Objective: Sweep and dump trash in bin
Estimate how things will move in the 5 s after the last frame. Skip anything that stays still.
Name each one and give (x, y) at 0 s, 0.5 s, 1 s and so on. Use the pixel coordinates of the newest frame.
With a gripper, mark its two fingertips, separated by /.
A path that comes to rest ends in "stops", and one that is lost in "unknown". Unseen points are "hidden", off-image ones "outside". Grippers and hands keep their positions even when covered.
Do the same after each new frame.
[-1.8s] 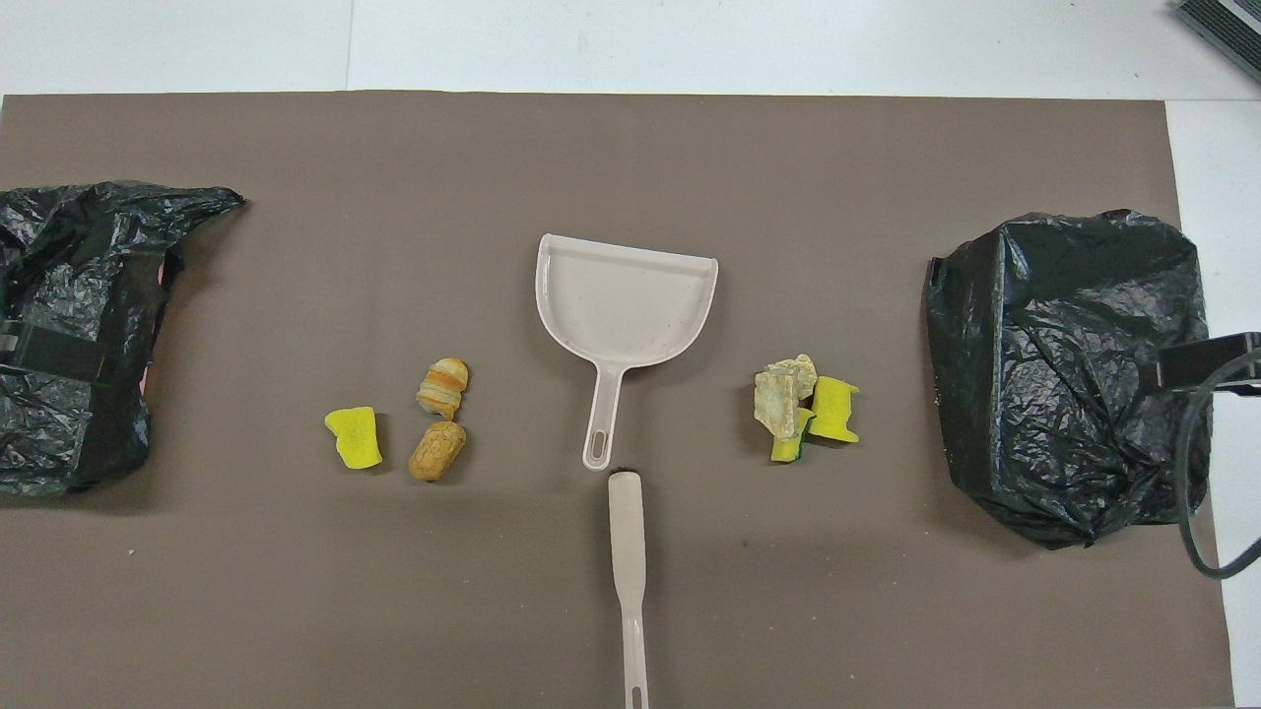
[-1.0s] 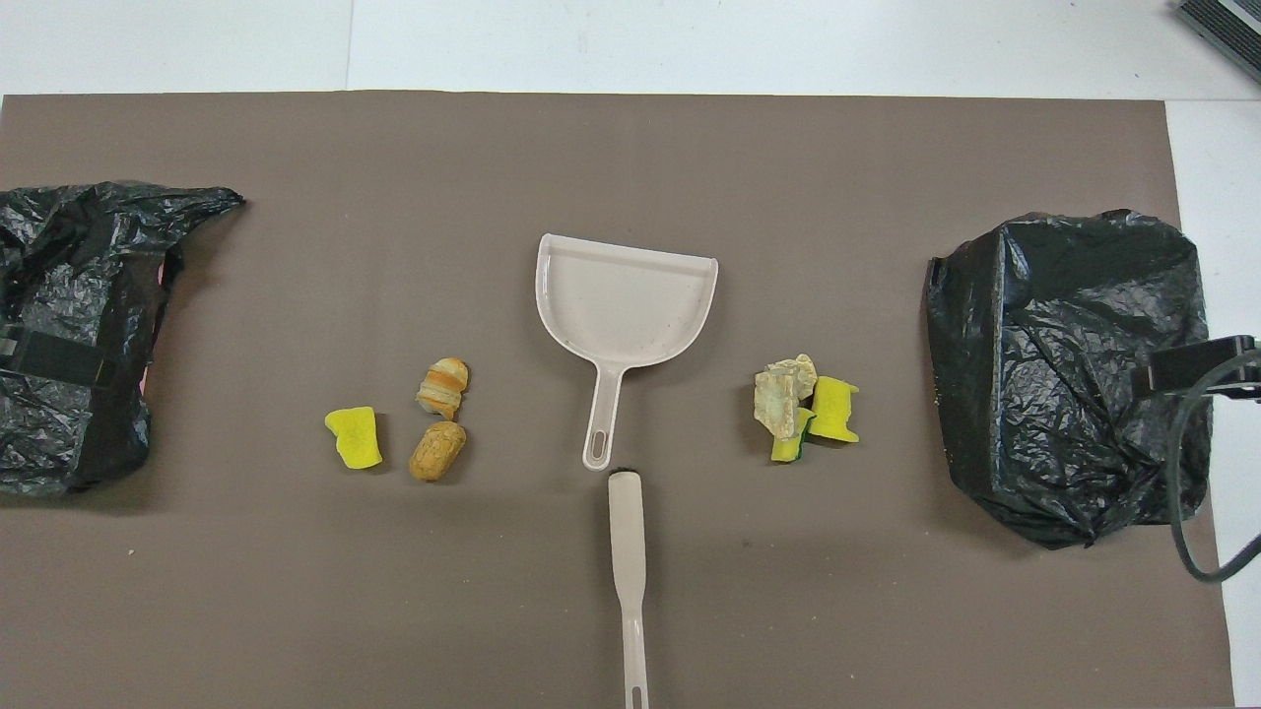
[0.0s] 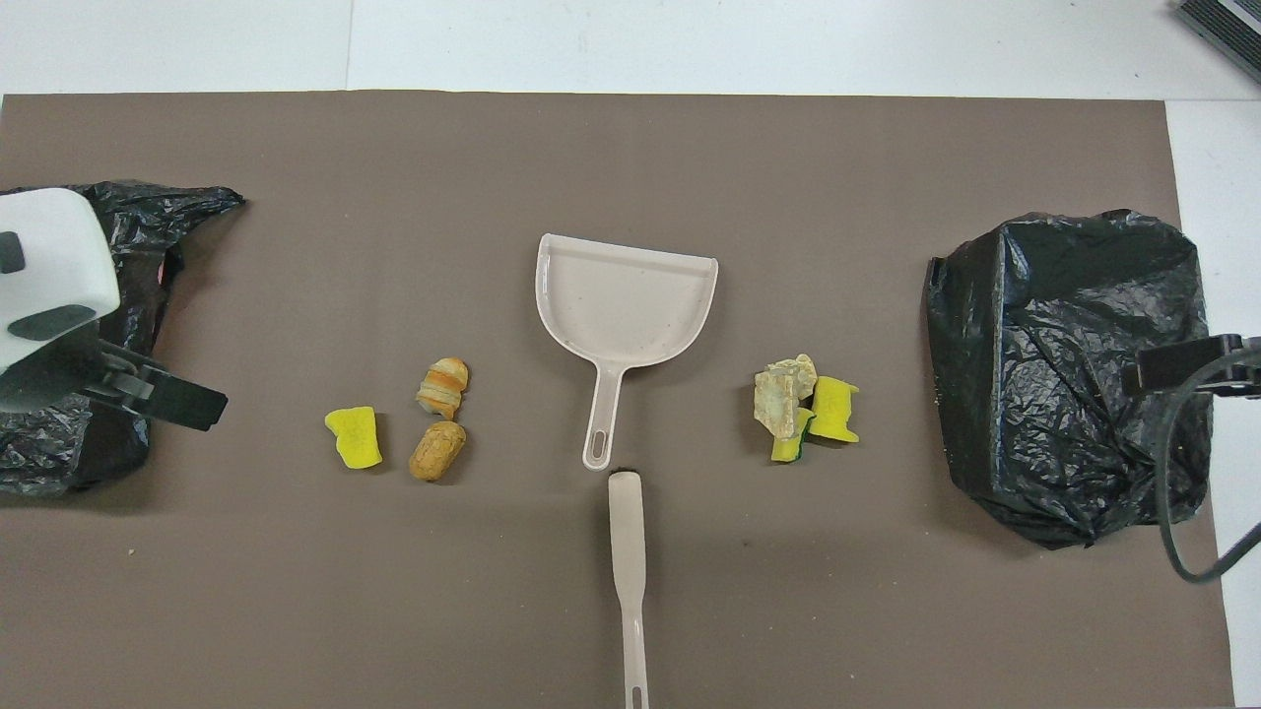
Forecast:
beige hand brush: (628, 585) (628, 585) (628, 585) (628, 585) (628, 585) (628, 585) (632, 586) (610, 598) (521, 565) (415, 485) (312, 424)
robot's left gripper: (208, 405)/(102, 366) (348, 483)/(241, 435) (512, 593)/(399, 560) (625, 631)/(526, 608) (656, 631)/(573, 613) (673, 646)/(598, 629) (661, 636)/(609, 625) (620, 638)/(599, 634) (537, 616)/(514, 618) (426, 518)/(402, 518) (303, 466)/(280, 463)
robot's right gripper: (1248, 382)/(1133, 379) (1249, 389)/(1133, 387) (1250, 389)/(1134, 387) (1250, 389)/(1134, 387) (1250, 390)/(1134, 387) (1254, 390)/(1138, 387) outside/(1148, 390) outside/(1149, 391) outside/(1147, 394) (1072, 387)/(961, 389) (806, 364)/(719, 353)

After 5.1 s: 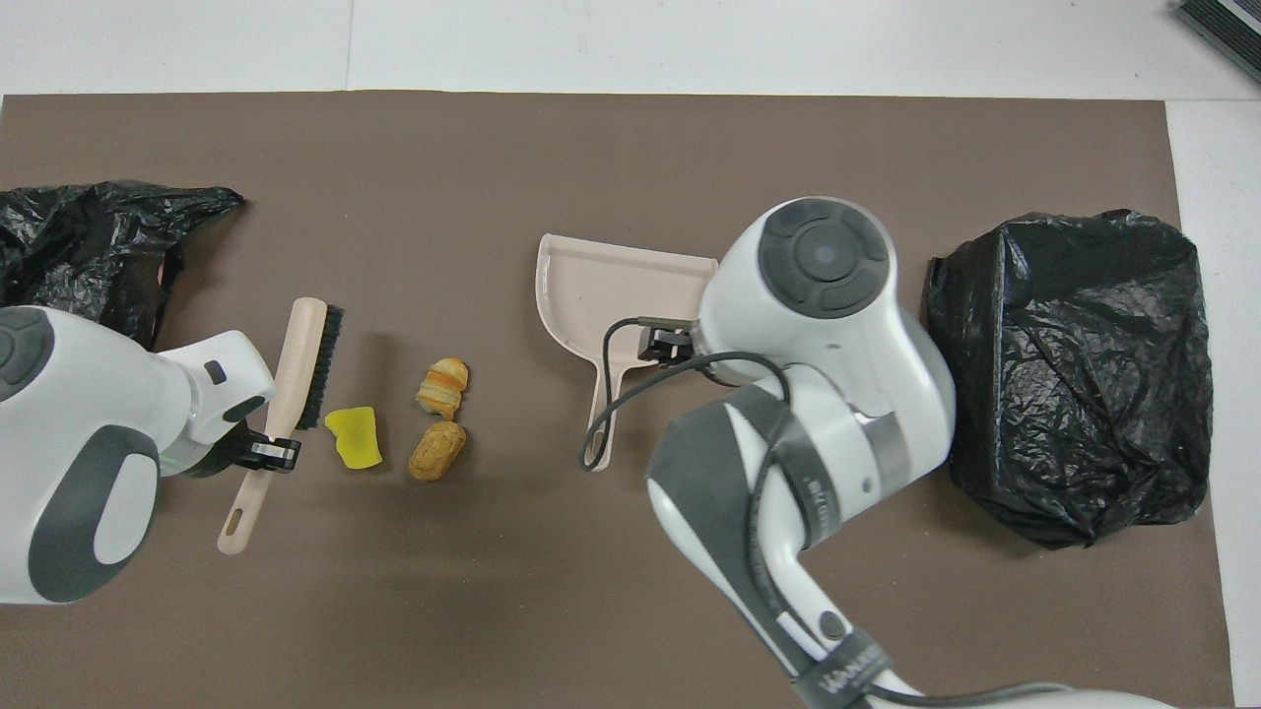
beige dustpan: (623, 321) (623, 321) (623, 321) (623, 318) (617, 291) (630, 377) (615, 423) (594, 453) (586, 455) stops
beige hand brush: (288, 412) (276, 431) (283, 433) (284, 433) (284, 433) (280, 434) (274, 456) (305, 461) (361, 457) (450, 486) (508, 513)
yellow sponge piece: (355, 437) (355, 437) (355, 437) (355, 437) (355, 437) (355, 437) (355, 437) (361, 439) (401, 439) (485, 468) (551, 495)
small striped croissant: (443, 386) (443, 386) (443, 386) (443, 386) (443, 386) (443, 386) (443, 386) (443, 386) (443, 386) (515, 414) (575, 434)
brown nugget: (437, 451) (437, 451) (437, 451) (437, 451) (437, 451) (437, 451) (437, 451) (437, 451) (447, 455) (545, 467) (611, 471)
robot's left gripper: (282, 459)/(259, 456) (267, 475)/(246, 472) (275, 476)/(254, 473) (276, 476)/(255, 472) (279, 475)/(258, 472) (279, 475)/(257, 474) (270, 495)/(248, 498) (318, 499)/(296, 503) (365, 489)/(344, 491) (447, 513)/(426, 512) (538, 569)/(517, 566)
robot's right gripper: (752, 370)/(669, 358) (639, 429)/(565, 414) (641, 435)/(575, 421) (610, 437)/(586, 432) (647, 411)/(621, 414) (749, 467)/(730, 488) (768, 476)/(757, 502) (724, 487)/(715, 512) (713, 496)/(703, 521) stops

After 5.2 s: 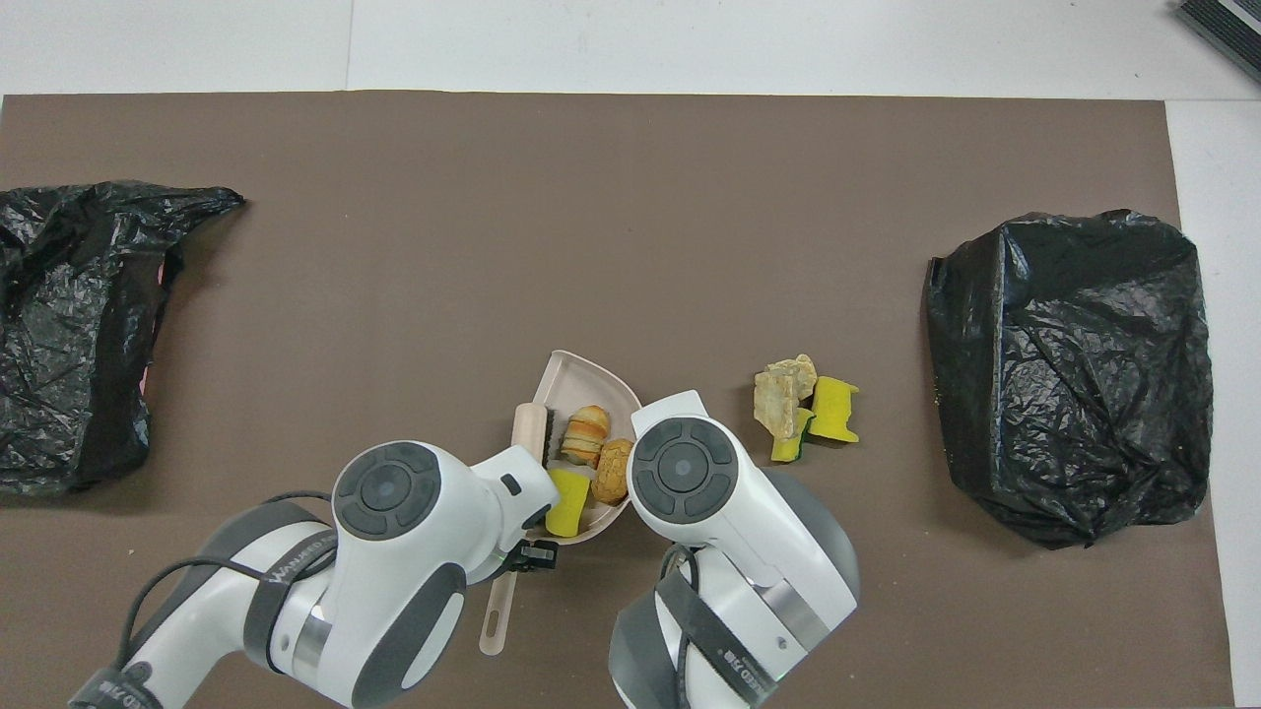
beige dustpan: (583, 455) (589, 447) (600, 442) (609, 455) stops
beige hand brush: (518, 518) (430, 467) (442, 470) (488, 491) (532, 523) (507, 546) (460, 562) (433, 554) (416, 569) (395, 580) (431, 554)
yellow sponge piece: (565, 500) (481, 451) (491, 456) (522, 475) (584, 508) (567, 513) (534, 513) (519, 510) (507, 512) (484, 523) (490, 529)
robot's left gripper: (521, 558)/(501, 556) (438, 507)/(416, 507) (449, 512)/(426, 512) (494, 534)/(472, 531) (543, 562)/(521, 559) (517, 600)/(495, 598) (460, 604)/(438, 599) (430, 597)/(412, 585) (407, 624)/(389, 611) (378, 633)/(359, 622) (418, 589)/(398, 584)
robot's right gripper: (713, 496)/(703, 521) (718, 492)/(707, 517) (732, 488)/(720, 513) (735, 499)/(725, 524) stops

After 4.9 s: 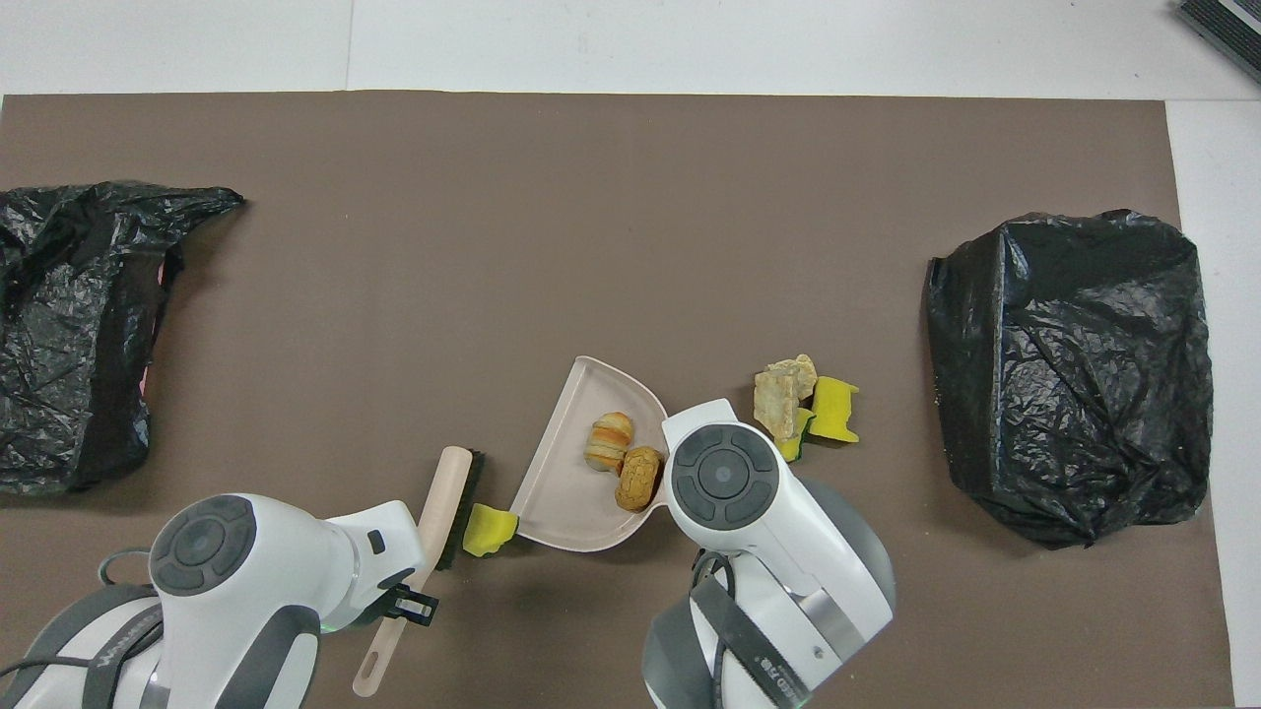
beige dustpan: (611, 461) (611, 461) (612, 461) (614, 461) (633, 445) (742, 393) (970, 357) (1144, 364) (1189, 385) stops
beige hand brush: (426, 559) (455, 533) (489, 497) (490, 467) (476, 469) (513, 545) (552, 585) stops
yellow sponge piece: (489, 530) (496, 528) (535, 522) (554, 522) (582, 506) (682, 456) (899, 423) (1084, 437) (1139, 461) stops
small striped croissant: (609, 439) (609, 439) (610, 439) (612, 439) (629, 423) (731, 368) (948, 332) (1131, 342) (1158, 361) (1055, 365) (1024, 361)
brown nugget: (638, 477) (638, 477) (639, 476) (641, 475) (660, 460) (767, 412) (992, 381) (1181, 388) (1211, 402) (1092, 419) (1037, 430)
robot's left gripper: (417, 602)/(397, 596) (451, 573)/(431, 572) (547, 513)/(526, 516) (557, 491)/(536, 495) (481, 501)/(459, 503) (521, 588)/(499, 590) (571, 626)/(542, 628) (563, 553)/(485, 564) (434, 424)/(347, 422) (259, 344)/(165, 349) (190, 326)/(87, 333)
robot's right gripper: (737, 506)/(727, 530) (737, 506)/(727, 530) (738, 506)/(727, 530) (738, 506)/(727, 530) (759, 491)/(748, 517) (841, 449)/(828, 475) (1145, 420)/(1131, 449) outside outside outside outside

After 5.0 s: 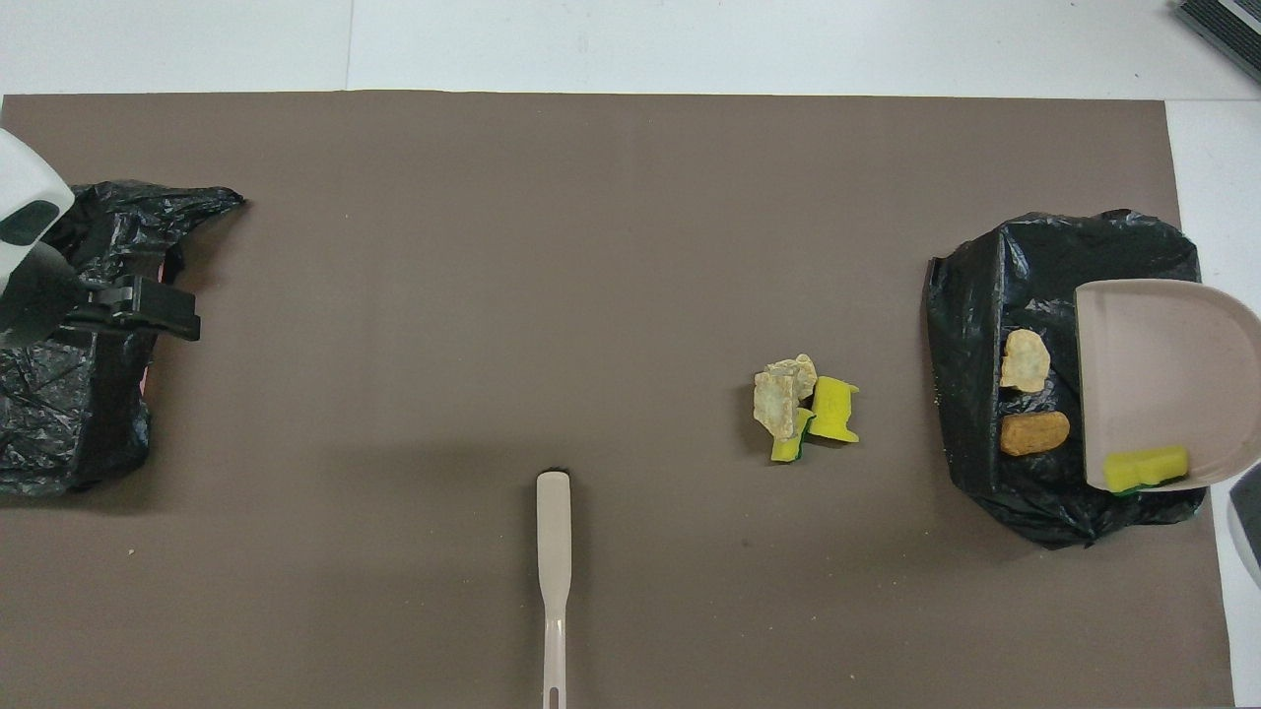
beige dustpan: (1190, 384) (1202, 370) (1188, 362) (1108, 354) (982, 340) (803, 295) (652, 256) (560, 244) (554, 264) stops
yellow sponge piece: (1147, 467) (1160, 455) (1098, 437) hidden hidden (1115, 447) stops
robot's left gripper: (188, 326)/(84, 333) (181, 349)/(76, 354) (176, 351)/(68, 355) (152, 362)/(40, 362) (149, 364)/(38, 360) (149, 364)/(38, 360) (149, 364)/(38, 360) (149, 364)/(38, 360) (149, 364)/(38, 360) (159, 367)/(49, 361) (244, 368)/(143, 354)
robot's right gripper: outside outside outside outside (1245, 405)/(1225, 444) (914, 422)/(882, 440) (655, 369)/(626, 372) (580, 366)/(554, 367) (572, 373)/(545, 375) (586, 375)/(503, 376) (616, 519)/(524, 523)

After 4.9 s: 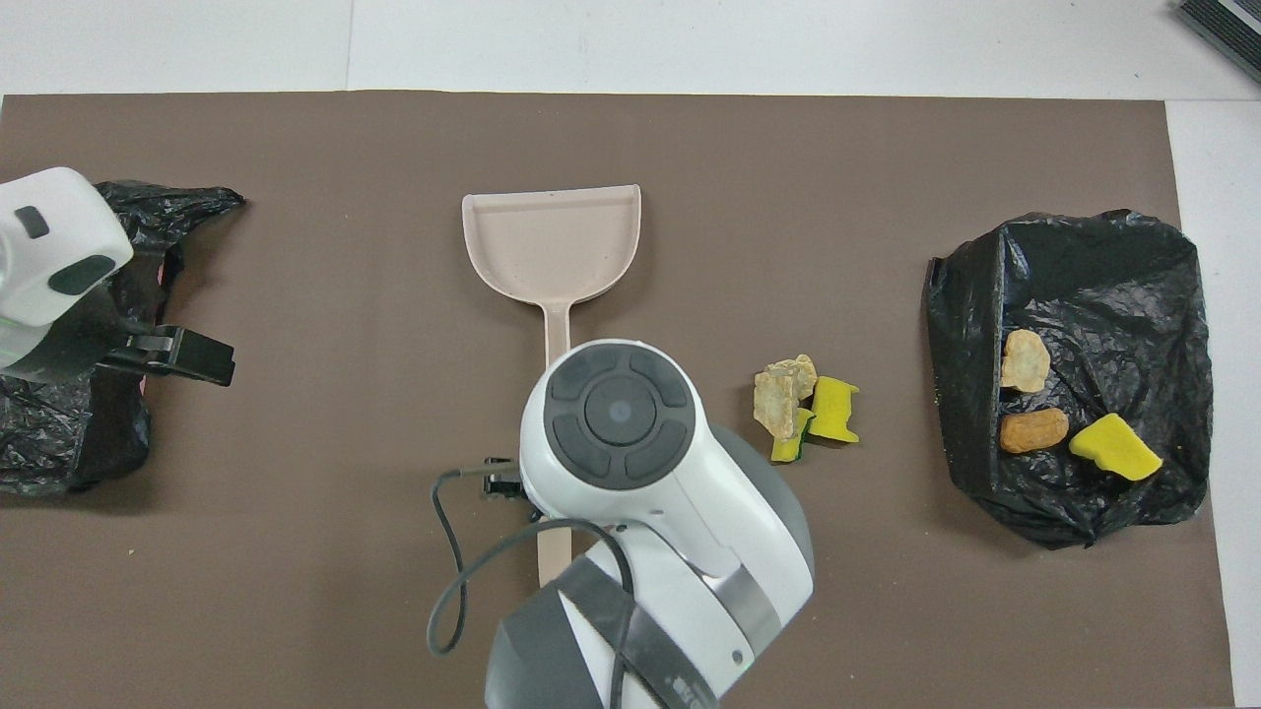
beige dustpan: (554, 264) (554, 264) (554, 264) (554, 264) (554, 264) (554, 264) (554, 264) (548, 265) (561, 270) (575, 310) (577, 371)
beige hand brush: (554, 585) (554, 585) (554, 585) (554, 585) (552, 587) (593, 600) (753, 577) (854, 501) (902, 460) (904, 463) (894, 471)
robot's left gripper: (221, 370)/(118, 359) (350, 349)/(262, 330) (475, 347)/(398, 326) (554, 351)/(478, 340) (566, 353)/(493, 351) (585, 350)/(511, 352) (577, 354)/(536, 357) (569, 357)/(544, 359) (539, 368)/(513, 362) (486, 386)/(468, 366) (449, 400)/(445, 375)
robot's right gripper: (613, 480)/(521, 482) (600, 599)/(515, 606) (589, 639)/(510, 644) (595, 655)/(520, 662) (568, 656)/(546, 658) (605, 678)/(582, 680) (769, 659)/(743, 658) (897, 535)/(871, 536) (925, 519)/(901, 522) (936, 522)/(914, 523) (914, 532)/(892, 533)

